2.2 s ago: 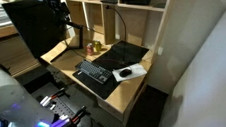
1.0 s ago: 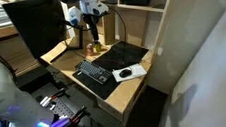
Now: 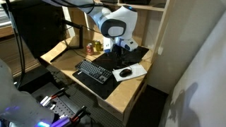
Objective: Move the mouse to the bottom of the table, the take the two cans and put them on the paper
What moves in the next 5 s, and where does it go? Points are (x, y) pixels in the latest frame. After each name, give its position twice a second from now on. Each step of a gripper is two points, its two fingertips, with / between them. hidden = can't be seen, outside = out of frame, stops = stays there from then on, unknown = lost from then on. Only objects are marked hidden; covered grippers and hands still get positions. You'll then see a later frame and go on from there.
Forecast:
black computer mouse: (125, 73) (125, 73) (125, 73) (125, 73) (125, 73) (125, 73) (125, 73) (125, 73) (126, 72) (127, 72) (122, 78)
gripper: (118, 68)/(117, 59) (121, 67)/(119, 58) (127, 68)/(123, 60) (128, 67)/(124, 60) (129, 70)/(124, 64) (131, 74)/(126, 68) (130, 74)/(125, 68) (129, 75)/(125, 70) (129, 74)/(125, 70) (132, 73)/(126, 69) (124, 81)/(117, 77)

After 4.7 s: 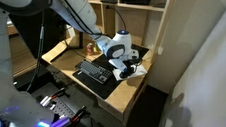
black computer mouse: (126, 73) (120, 80) (116, 85) (115, 87) stops
gripper: (130, 75)/(124, 71) (121, 84)/(114, 80) (116, 90)/(109, 85) (116, 92)/(110, 87) (117, 91)/(113, 85) (120, 89)/(114, 83) (123, 83)/(115, 78) (120, 78)/(112, 73) (108, 69)/(99, 66) (102, 65)/(92, 63) (85, 54)/(76, 53)

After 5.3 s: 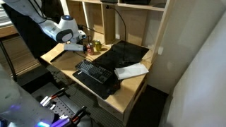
pink soda can: (90, 49) (90, 49) (90, 49) (90, 49) (90, 49) (90, 49) (90, 49) (90, 49) (91, 49) (86, 47) (86, 45)
gripper: (84, 53)/(75, 52) (87, 45)/(78, 44) (90, 44)/(82, 42) (92, 45)/(85, 43) (92, 45)/(84, 42) (93, 46)/(86, 44) (93, 47)/(86, 45) (92, 48)/(87, 46) (92, 47)/(87, 46) (87, 47)/(82, 45) (88, 42)/(82, 40)

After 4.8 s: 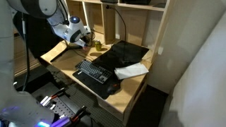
pink soda can: (85, 44) (88, 46) (91, 46) (103, 50) (118, 61) (133, 66) (141, 60) (144, 57) (139, 58) (137, 59) (139, 63)
gripper: (87, 43)/(82, 41) (90, 43)/(85, 40) (92, 44)/(88, 40) (103, 49)/(100, 44) (121, 62)/(120, 55) (131, 66)/(130, 59) (140, 60)/(141, 52) (144, 57)/(144, 50) (139, 54)/(139, 48) (136, 59)/(136, 54) (140, 63)/(140, 58)

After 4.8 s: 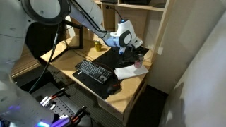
gripper: (139, 61)/(139, 56) (140, 64)/(140, 60) (140, 66)/(140, 59) (142, 62)/(141, 55) (139, 54)/(135, 47) (127, 54)/(120, 47) (114, 53)/(107, 47) (96, 50)/(88, 46) (87, 50)/(78, 47) (85, 46)/(77, 44) (92, 38)/(84, 37)

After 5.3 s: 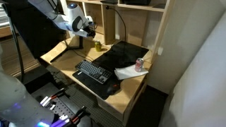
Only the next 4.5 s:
gripper: (94, 37)/(86, 35) (96, 42)/(89, 40) (97, 41)/(90, 39) (94, 45)/(87, 43) (97, 40)/(90, 39) (97, 39)/(90, 38) (98, 38)/(91, 37) (100, 39)/(93, 37) (100, 41)/(94, 40) (101, 42)/(94, 40)

